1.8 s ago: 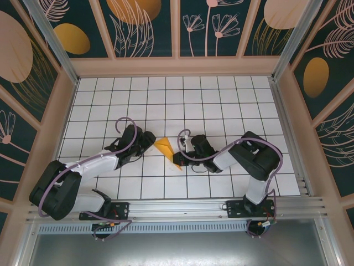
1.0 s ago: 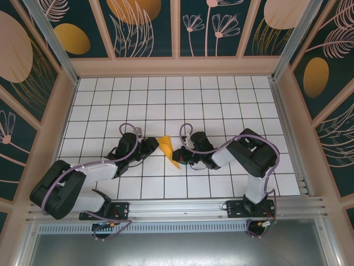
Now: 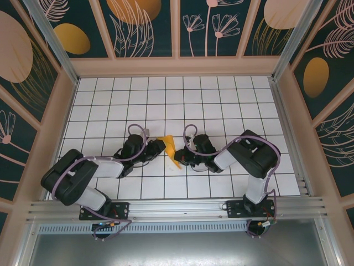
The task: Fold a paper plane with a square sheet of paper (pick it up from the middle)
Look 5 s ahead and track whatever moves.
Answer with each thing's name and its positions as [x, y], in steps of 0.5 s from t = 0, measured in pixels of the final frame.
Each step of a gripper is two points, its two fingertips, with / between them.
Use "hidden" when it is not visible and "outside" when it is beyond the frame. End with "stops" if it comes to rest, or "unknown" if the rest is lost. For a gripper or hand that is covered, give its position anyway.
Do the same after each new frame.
robot's right gripper: [173, 157]/[173, 157] [173, 157]/[173, 157] [173, 157]/[173, 157] [174, 157]/[176, 158] [175, 161]/[176, 161] [176, 161]/[177, 162] [177, 164]/[177, 164] [175, 162]/[179, 163] [176, 163]/[178, 163] [177, 163]/[179, 164] [178, 162]/[182, 162]

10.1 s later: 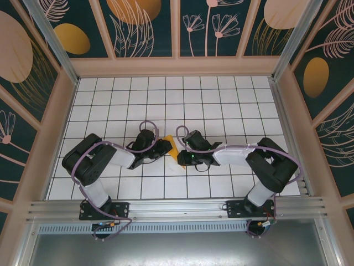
robot's right gripper: [179, 161]/[183, 160] [181, 161]/[182, 161] [180, 159]/[184, 159] [178, 162]/[184, 161] [181, 162]/[183, 161] [181, 160]/[184, 160] [174, 163]/[174, 163] [178, 165]/[179, 165] [181, 166]/[182, 166] [187, 164]/[188, 164] [175, 153]/[176, 154]

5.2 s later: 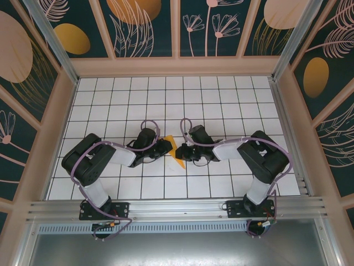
robot's left gripper: [170, 148]/[172, 147] [170, 148]/[173, 146] [169, 143]/[174, 141] [167, 143]/[171, 141] [160, 138]/[164, 136] [155, 129]/[160, 127] [170, 140]/[173, 139] stops
robot's right gripper: [175, 156]/[177, 156] [177, 156]/[177, 156] [177, 156]/[177, 157] [177, 157]/[177, 157] [177, 157]/[177, 157] [177, 157]/[177, 157] [176, 156]/[177, 156] [177, 155]/[177, 155] [170, 156]/[170, 156] [174, 157]/[175, 157] [181, 163]/[182, 163]

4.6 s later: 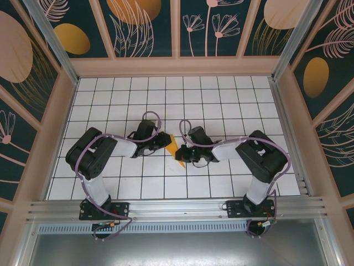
robot's left gripper: [169, 141]/[171, 140] [169, 141]/[171, 140] [169, 141]/[171, 140] [169, 141]/[171, 140] [169, 141]/[171, 140] [169, 141]/[172, 140] [165, 139]/[168, 138] [153, 132]/[156, 130] [147, 131]/[152, 128] [156, 143]/[167, 139] [159, 145]/[173, 142]
robot's right gripper: [176, 158]/[176, 158] [183, 164]/[183, 164] [179, 158]/[180, 158] [179, 164]/[180, 164] [187, 168]/[188, 168] [172, 151]/[173, 151] [175, 154]/[175, 154] [175, 154]/[175, 154] [171, 159]/[172, 159] [193, 142]/[196, 144] [192, 147]/[196, 150]

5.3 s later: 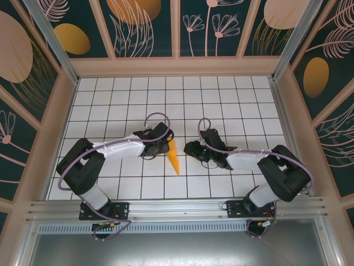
orange folded paper: [171, 154] [170, 154] [170, 154] [169, 155] [168, 155] [169, 155] [169, 153] [173, 149] [186, 140] [185, 139] [184, 138]
robot's left gripper: [154, 148]/[164, 146] [153, 149]/[158, 148] [153, 149]/[158, 148] [154, 149]/[159, 147] [154, 149]/[159, 147] [155, 148]/[159, 147] [155, 148]/[159, 147] [151, 141]/[156, 139] [146, 142]/[152, 140] stops
robot's right gripper: [185, 149]/[190, 152] [173, 152]/[179, 154] [171, 156]/[177, 158] [169, 160]/[175, 161] [166, 160]/[175, 161] [169, 159]/[175, 160] [169, 159]/[171, 159] [176, 150]/[177, 150] [188, 139]/[190, 139] [187, 141]/[191, 141] [185, 141]/[190, 141]

